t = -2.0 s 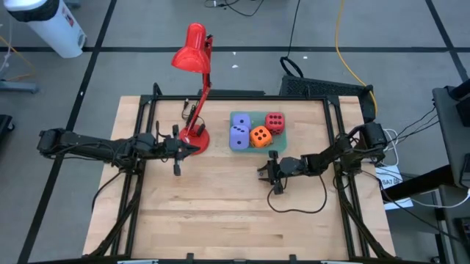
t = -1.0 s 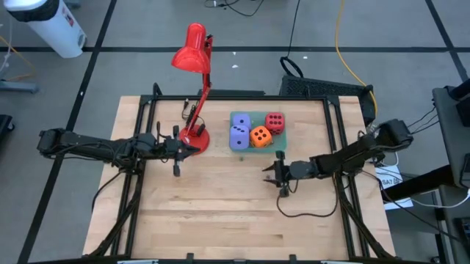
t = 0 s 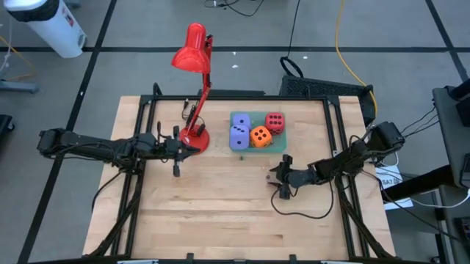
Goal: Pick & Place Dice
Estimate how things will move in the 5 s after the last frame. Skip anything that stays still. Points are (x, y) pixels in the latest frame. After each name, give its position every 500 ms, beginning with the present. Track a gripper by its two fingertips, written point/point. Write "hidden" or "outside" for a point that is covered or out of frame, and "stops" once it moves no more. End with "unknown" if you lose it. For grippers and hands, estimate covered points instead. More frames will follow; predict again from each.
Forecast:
small brown die: (268, 177) (268, 177) (268, 177) (269, 175) (271, 172) (272, 169) (282, 160) (293, 149) (286, 145) (280, 141) (276, 140)
robot's right gripper: (267, 182)/(269, 172) (267, 181)/(268, 171) (266, 184)/(266, 174) (269, 182)/(270, 173) (269, 179)/(269, 175) (266, 174)/(266, 171) (288, 152)/(288, 148) (290, 149)/(291, 146) (288, 148)/(288, 145) (275, 138)/(277, 136) (269, 146)/(272, 138)

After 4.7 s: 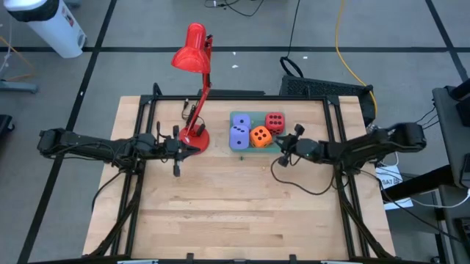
robot's left gripper: (201, 149)/(201, 150) (201, 149)/(201, 150) (201, 145)/(201, 146) (231, 147)/(231, 147) (265, 147)/(265, 147) (274, 148)/(274, 148) (271, 140)/(271, 140) (263, 134)/(263, 134) (217, 146)/(217, 146) (197, 142)/(197, 142) (189, 141)/(189, 141)
robot's right gripper: (274, 139)/(275, 137) (268, 148)/(272, 136) (268, 148)/(272, 137) (268, 145)/(272, 133) (268, 145)/(272, 132) (267, 143)/(271, 131) (266, 144)/(271, 132) (267, 143)/(273, 131) (274, 160)/(274, 146) (271, 160)/(272, 146) (285, 155)/(286, 143)

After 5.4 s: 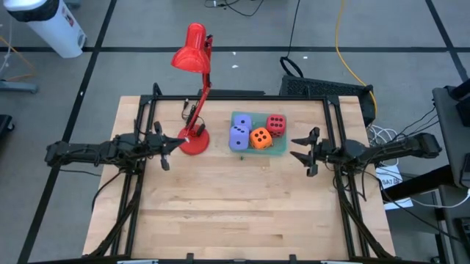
small yellow die: (263, 168) (263, 168) (263, 168) (263, 168) (263, 168) (263, 168) (263, 168) (263, 167) (260, 170) (272, 162) (287, 150)
robot's right gripper: (290, 152)/(291, 142) (289, 152)/(290, 144) (289, 151)/(289, 150) (271, 174)/(271, 166) (266, 174)/(269, 165) (258, 172)/(263, 163) (259, 170)/(264, 162) (261, 167)/(263, 164) (255, 174)/(256, 171) (266, 164)/(266, 161) (289, 148)/(289, 145)

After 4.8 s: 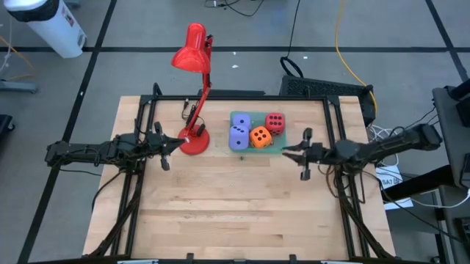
small yellow die: (285, 151) (291, 149) (288, 145) (276, 141) stops
robot's left gripper: (185, 140)/(185, 141) (185, 140)/(185, 141) (185, 140)/(185, 141) (185, 140)/(185, 141) (185, 140)/(185, 141) (185, 140)/(185, 141) (185, 140)/(185, 141) (185, 140)/(185, 141) (185, 140)/(185, 141) (185, 140)/(185, 141) (188, 154)/(188, 155)
robot's right gripper: (282, 152)/(282, 149) (295, 147)/(295, 144) (286, 150)/(286, 147) (273, 141)/(274, 139) (268, 146)/(272, 134) (268, 153)/(271, 140) (270, 145)/(272, 141) (269, 145)/(269, 145) (283, 149)/(283, 149) (290, 148)/(290, 148) (291, 150)/(291, 150)

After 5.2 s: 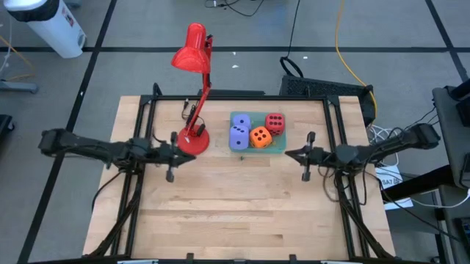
small green die: (241, 158) (241, 158) (241, 158) (243, 159) (253, 162) (256, 164) (256, 165) (256, 165) (256, 167) (254, 170) (253, 173)
robot's left gripper: (195, 157)/(195, 158) (221, 164)/(221, 165) (237, 160)/(237, 160) (243, 158)/(243, 159) (244, 173)/(244, 173) (243, 174)/(243, 175) (219, 161)/(219, 161) (200, 156)/(200, 157) stops
robot's right gripper: (286, 152)/(286, 152) (271, 166)/(271, 166) (269, 159)/(269, 159) (269, 159)/(269, 159) (269, 159)/(269, 159) (269, 160)/(269, 160) (266, 165)/(266, 165) (255, 172)/(255, 167) (255, 169)/(254, 162) (255, 169)/(255, 162) (257, 178)/(256, 173)

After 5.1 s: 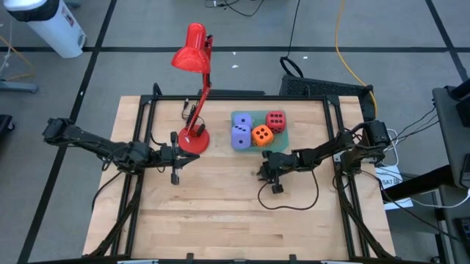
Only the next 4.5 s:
small green die: (253, 173) (253, 173) (253, 173) (253, 173) (253, 174) (256, 172) (273, 162) (290, 152) (286, 144) (276, 138)
robot's right gripper: (257, 180)/(256, 175) (253, 174)/(252, 167) (252, 176)/(251, 167) (252, 177)/(251, 168) (253, 175)/(253, 171) (252, 173)/(251, 171) (276, 154)/(276, 150) (292, 151)/(292, 148) (288, 143)/(288, 140) (272, 137)/(274, 134)

